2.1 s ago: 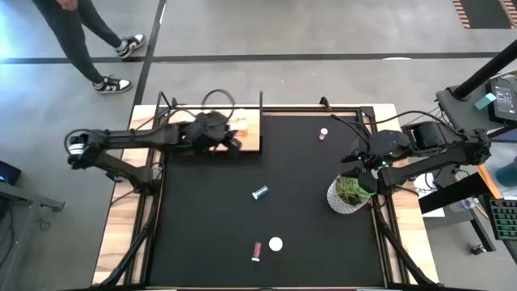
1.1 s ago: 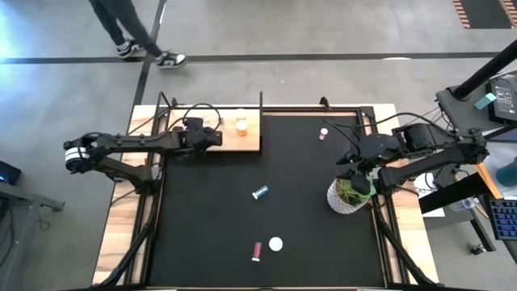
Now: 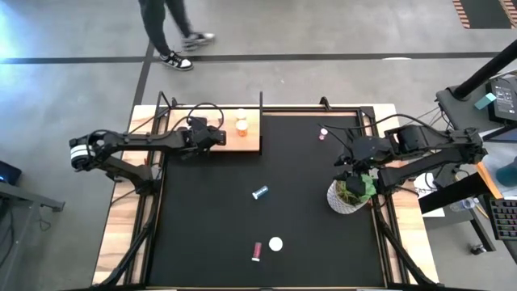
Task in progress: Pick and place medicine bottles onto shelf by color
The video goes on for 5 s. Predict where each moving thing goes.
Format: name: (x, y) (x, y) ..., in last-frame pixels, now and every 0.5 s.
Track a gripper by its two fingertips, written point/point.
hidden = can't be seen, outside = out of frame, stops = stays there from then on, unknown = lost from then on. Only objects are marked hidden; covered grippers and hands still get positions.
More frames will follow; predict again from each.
right gripper: (333, 165)/(333, 179) (333, 166)/(332, 179) (359, 162)/(359, 177) (345, 167)/(346, 180) (320, 172)/(322, 185) (316, 176)/(317, 188) stops

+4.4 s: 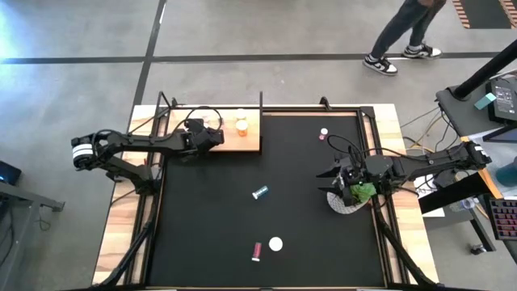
left gripper: (202, 130)/(209, 131) (200, 129)/(210, 131) (199, 129)/(211, 131) (196, 125)/(210, 129) (209, 130)/(221, 137) (240, 152)/(247, 163) (267, 168)/(273, 179) (275, 190)/(283, 197) (276, 192)/(284, 202) (275, 180)/(283, 195) (259, 185)/(268, 199)

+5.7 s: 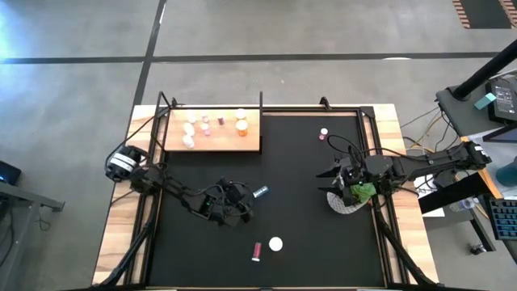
blue medicine bottle with white cap: (260, 192) (260, 192) (261, 193) (263, 193) (261, 188) (242, 173) (227, 163) hidden hidden hidden hidden
left gripper: (249, 189)/(256, 200) (254, 190)/(261, 200) (255, 192)/(261, 199) (257, 192)/(261, 198) (255, 186)/(259, 193) (241, 169)/(240, 176) (229, 160)/(225, 166) (225, 153)/(222, 159) (225, 145)/(222, 151) (225, 137)/(222, 143) (221, 131)/(217, 137)

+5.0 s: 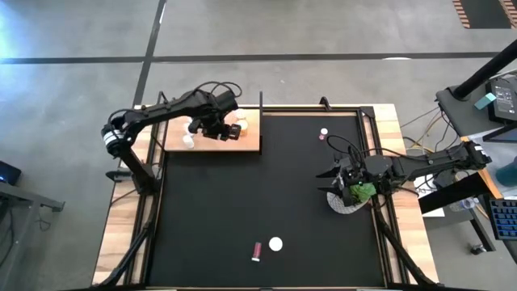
left gripper: (221, 131)/(217, 137) (223, 129)/(216, 131) (223, 126)/(216, 130) (223, 124)/(217, 129) (224, 124)/(218, 129) (225, 124)/(218, 129) (225, 123)/(218, 129) (224, 122)/(217, 128) (221, 115)/(213, 123) (218, 109)/(210, 118) (224, 100)/(219, 108)

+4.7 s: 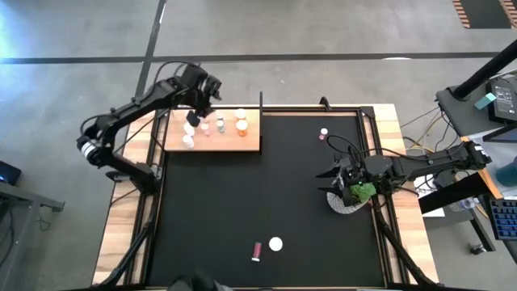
left gripper: (217, 107)/(208, 116) (228, 96)/(226, 103) (240, 85)/(244, 91) (250, 90)/(253, 98) (257, 95)/(257, 105) stops
right gripper: (316, 176)/(317, 188) (316, 176)/(317, 188) (316, 176)/(317, 188) (316, 176)/(317, 188) (316, 171)/(316, 183) (316, 159)/(316, 172) (322, 144)/(319, 155) (334, 124)/(326, 131) (340, 127)/(330, 133) (334, 130)/(325, 137) (333, 133)/(323, 140)

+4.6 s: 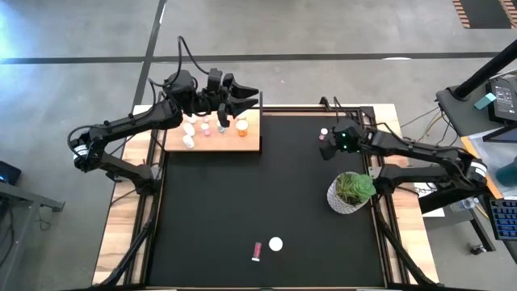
pink medicine bottle with white cap: (323, 134) (323, 134) (323, 134) (323, 134) (323, 134) (323, 134) (322, 135) (321, 136) (319, 139) (313, 149) (304, 156)
left gripper: (259, 91)/(258, 100) (260, 93)/(259, 102) (260, 95)/(260, 105) (260, 95)/(260, 105) (260, 95)/(260, 105) (260, 95)/(260, 105) (260, 95)/(260, 105) (263, 99)/(263, 110) (269, 109)/(269, 121) (276, 124)/(274, 137) (281, 137)/(279, 150)
right gripper: (333, 131)/(323, 137) (333, 134)/(324, 140) (334, 137)/(324, 143) (331, 136)/(321, 143) (329, 135)/(319, 141) (328, 133)/(318, 139) (326, 133)/(317, 138) (324, 134)/(318, 138) (323, 137)/(316, 141) (315, 146)/(309, 151) (304, 153)/(298, 159)

